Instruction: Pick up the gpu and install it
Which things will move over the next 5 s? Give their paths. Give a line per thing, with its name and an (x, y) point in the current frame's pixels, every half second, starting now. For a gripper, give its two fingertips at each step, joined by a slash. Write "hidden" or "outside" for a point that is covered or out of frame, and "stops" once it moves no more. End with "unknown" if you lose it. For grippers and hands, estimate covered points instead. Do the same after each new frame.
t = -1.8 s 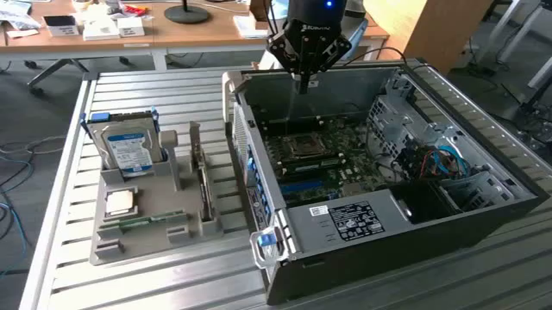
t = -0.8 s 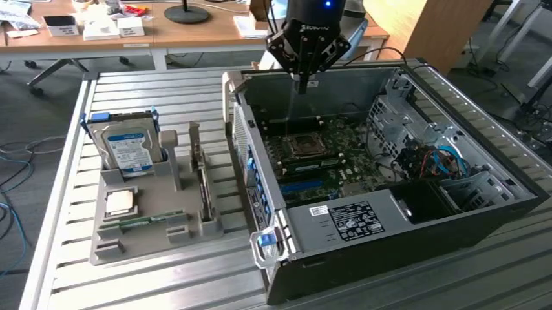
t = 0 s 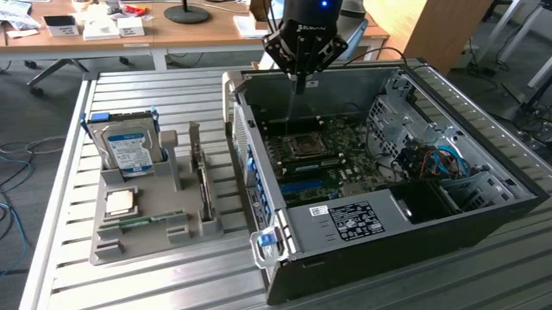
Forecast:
gripper: (297, 91)/(296, 91) (296, 91)/(296, 91) (295, 91)/(295, 91) (293, 92)/(293, 92) (291, 92)/(291, 92) (289, 92)/(288, 92) (287, 92)/(287, 92) (286, 92)/(286, 92) (285, 92)/(285, 92) (281, 93)/(280, 93) (276, 93)/(276, 93)

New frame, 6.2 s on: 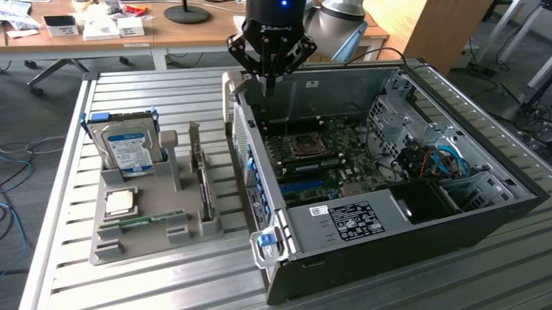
gripper: (268, 94)/(268, 94) (266, 94)/(265, 94) (263, 94)/(263, 94) (261, 94)/(261, 94) (259, 95)/(258, 95) (256, 95)/(255, 95) (253, 95)/(253, 95) (253, 95)/(253, 95) (253, 95)/(253, 95) (252, 95)/(252, 95) (248, 96)/(248, 96)

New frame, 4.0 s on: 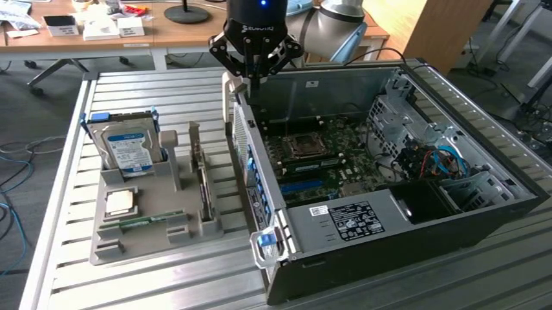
gripper: (253, 95)/(253, 95) (252, 95)/(252, 95) (248, 96)/(248, 96) (242, 96)/(242, 96) (236, 97)/(236, 97) (231, 97)/(231, 97) (227, 98)/(227, 98) (223, 98)/(222, 98) (219, 98)/(219, 98) stops

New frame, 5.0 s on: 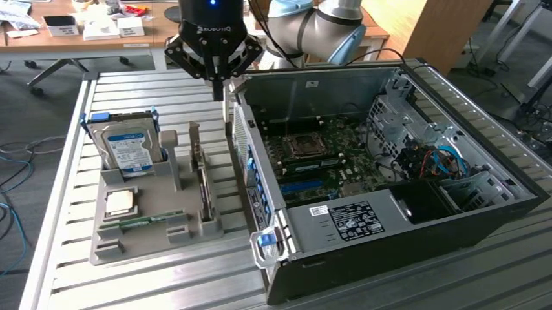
gripper: (218, 98)/(218, 98) (218, 99)/(217, 99) (217, 99)/(217, 99) (217, 99)/(216, 99) (216, 99)/(216, 99) (215, 99)/(215, 99) (213, 99)/(212, 99) (208, 99)/(208, 99) (203, 100)/(203, 100) stops

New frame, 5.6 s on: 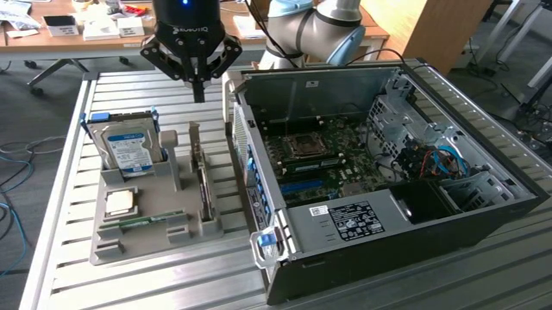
gripper: (200, 100)/(199, 100) (199, 100)/(199, 100) (199, 102)/(198, 102) (198, 103)/(198, 103) (195, 105)/(195, 105) (194, 109)/(194, 109) (194, 113)/(194, 113) (194, 117)/(193, 117) (194, 121)/(193, 121) stops

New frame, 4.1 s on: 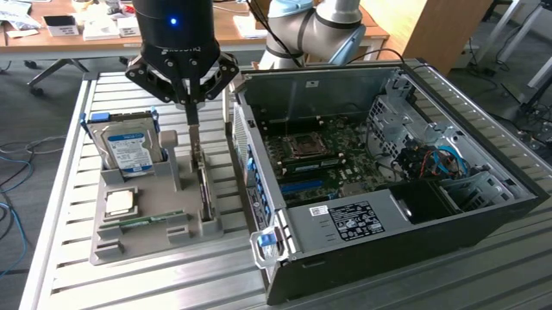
gripper: (193, 122)/(193, 122) (193, 122)/(193, 122) (194, 123)/(193, 123) (194, 124)/(193, 124) (194, 124)/(193, 124) (194, 124)/(193, 124) (195, 124)/(193, 124) (201, 123)/(186, 125) stops

